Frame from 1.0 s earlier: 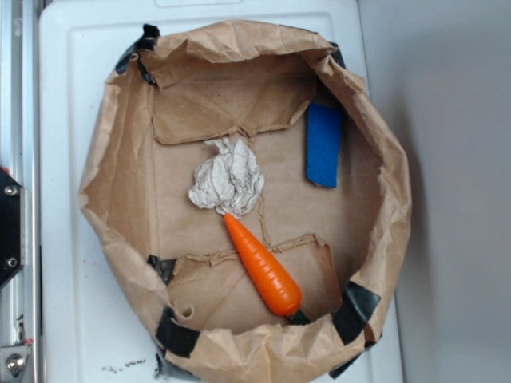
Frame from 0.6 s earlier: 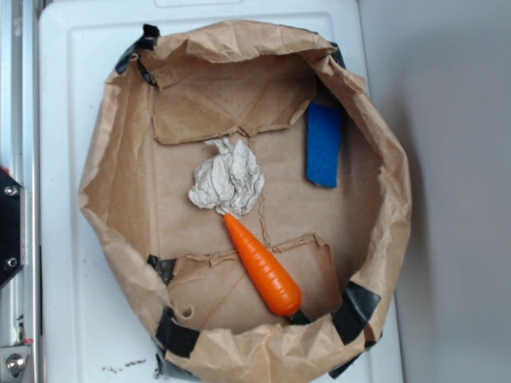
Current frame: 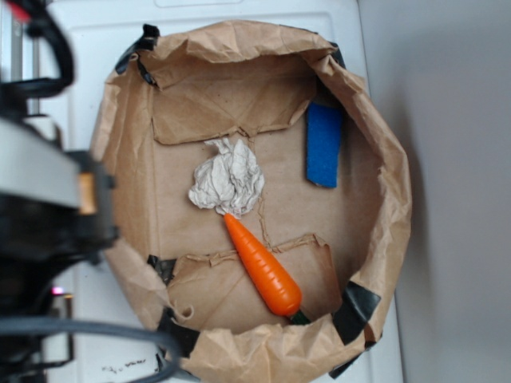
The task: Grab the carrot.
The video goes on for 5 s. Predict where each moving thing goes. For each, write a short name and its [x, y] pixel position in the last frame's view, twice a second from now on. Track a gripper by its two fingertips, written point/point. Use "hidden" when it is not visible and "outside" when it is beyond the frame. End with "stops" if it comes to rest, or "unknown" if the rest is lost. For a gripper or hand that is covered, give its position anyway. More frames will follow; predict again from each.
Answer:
black robot gripper: outside outside outside outside outside outside [248, 199]/[315, 168] [248, 201]/[315, 169] [248, 203]/[315, 172] [233, 247]/[297, 215] [244, 285]/[296, 257]

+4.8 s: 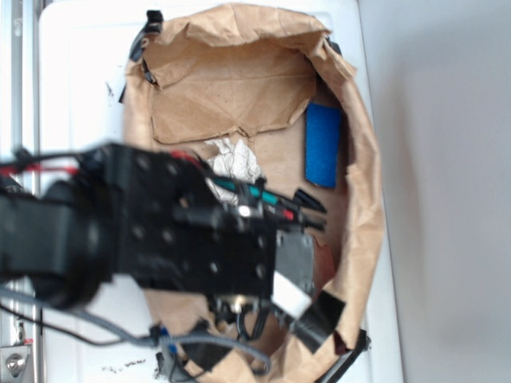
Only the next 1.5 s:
orange toy carrot: hidden [270, 282] [258, 238] [216, 127]
black robot gripper: [238, 279]/[299, 247] [253, 295]/[291, 271] [249, 253]/[278, 229] [213, 145]/[239, 113]

